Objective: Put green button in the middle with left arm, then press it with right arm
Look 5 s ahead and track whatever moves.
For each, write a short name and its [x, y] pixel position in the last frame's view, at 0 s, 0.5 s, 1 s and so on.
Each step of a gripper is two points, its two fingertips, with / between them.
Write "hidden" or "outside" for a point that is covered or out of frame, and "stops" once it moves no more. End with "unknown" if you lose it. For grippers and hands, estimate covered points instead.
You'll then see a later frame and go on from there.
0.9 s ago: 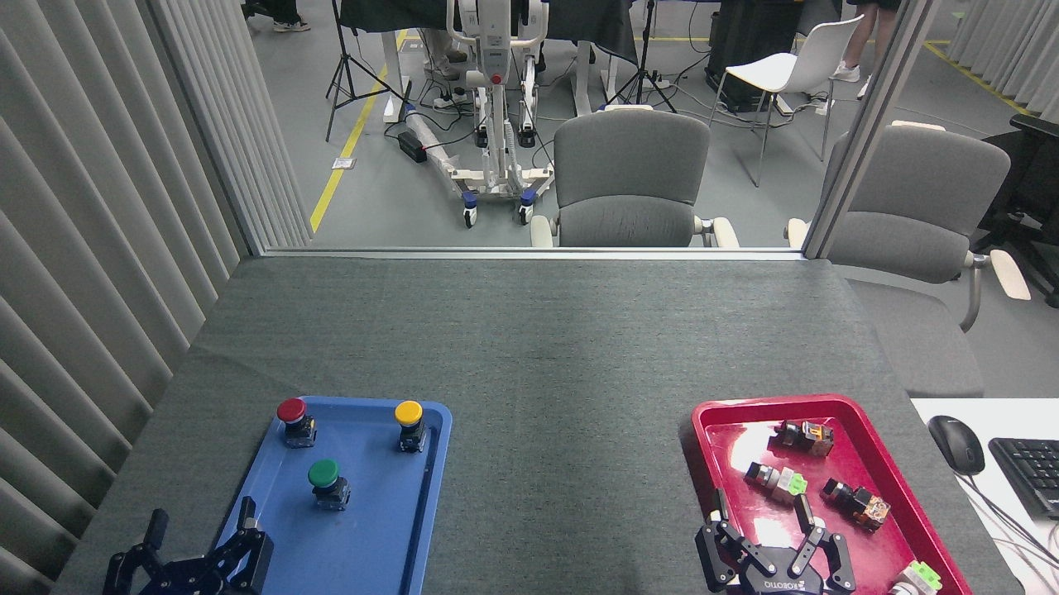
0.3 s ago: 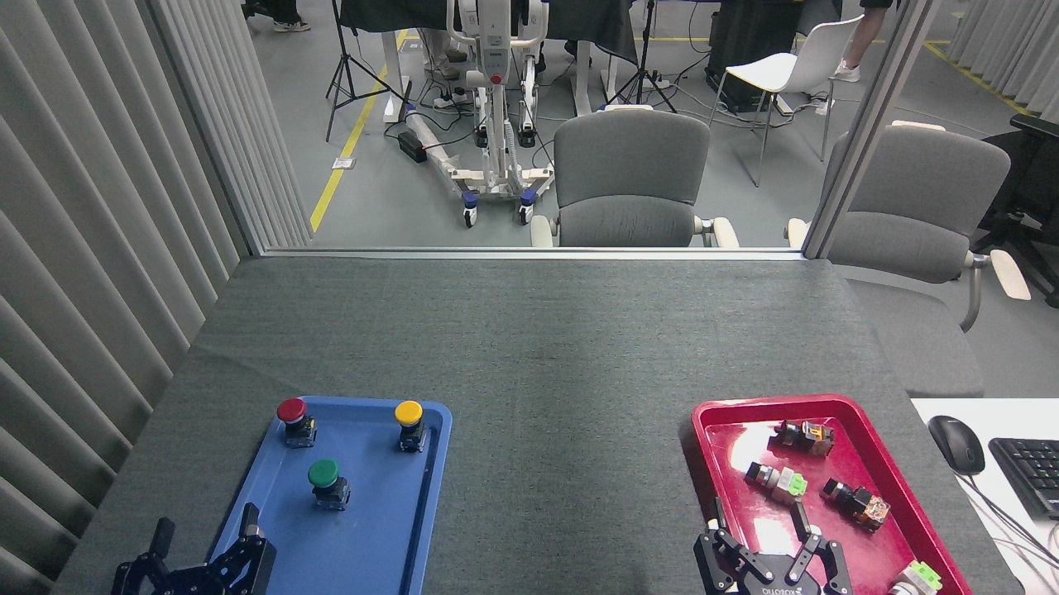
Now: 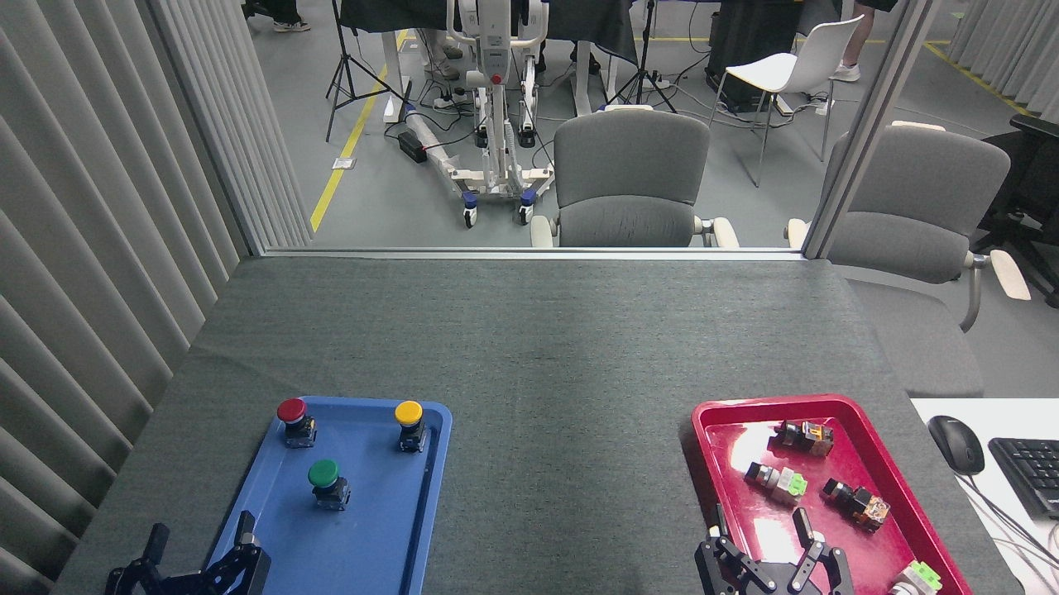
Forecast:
green push button: [328, 484] [328, 484] [328, 484] [328, 484] [328, 484] [330, 485] [357, 485] [508, 468] [559, 496] [579, 507] [579, 507]
robot's left gripper: [163, 520]/[242, 508] [215, 508]/[288, 507] [251, 507]/[320, 508] [261, 506]/[328, 506] [284, 491]/[346, 492] [311, 479]/[352, 481] [355, 477]/[355, 477] [549, 463]/[549, 463] [563, 482]/[610, 522] [483, 459]/[536, 493] [236, 488]/[310, 479]
robot's right gripper: [792, 509]/[717, 506] [789, 495]/[714, 492] [785, 495]/[711, 492] [787, 479]/[712, 475] [781, 475]/[707, 471] [780, 476]/[707, 472] [782, 476]/[708, 472] [783, 475]/[709, 470] [779, 477]/[706, 473] [758, 474]/[686, 472] [641, 464]/[616, 467]

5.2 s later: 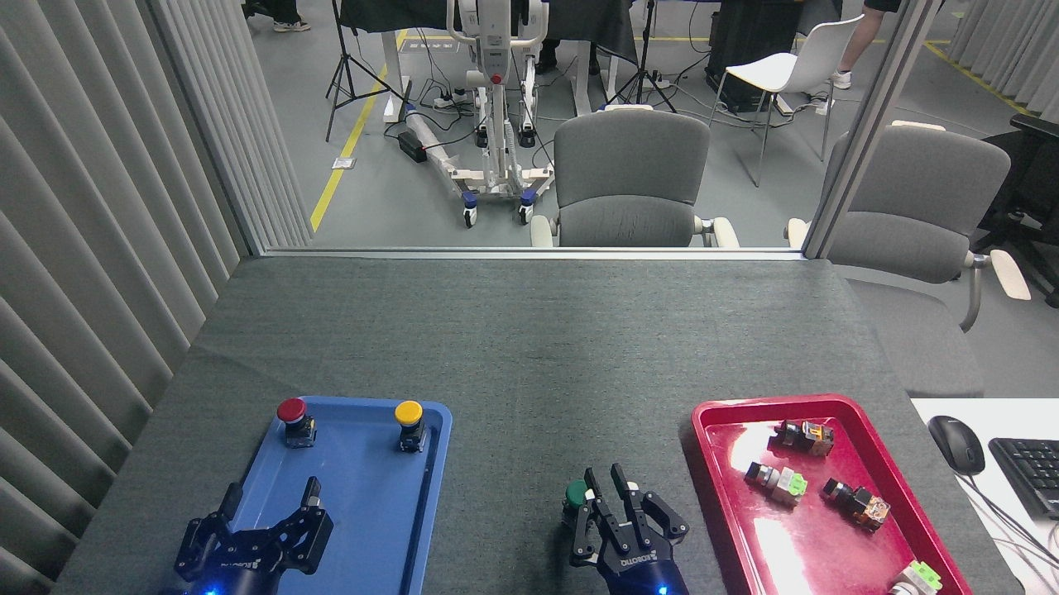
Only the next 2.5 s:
robot's left gripper: [238, 483]/[310, 477] [191, 513]/[265, 498] [214, 494]/[290, 481] [252, 478]/[329, 476] [264, 485]/[340, 484] [263, 488]/[336, 485]
robot's right gripper: [605, 466]/[600, 467] [576, 475]/[576, 475] [593, 486]/[551, 496] [633, 462]/[567, 467] [738, 506]/[667, 500] [789, 524]/[712, 520]

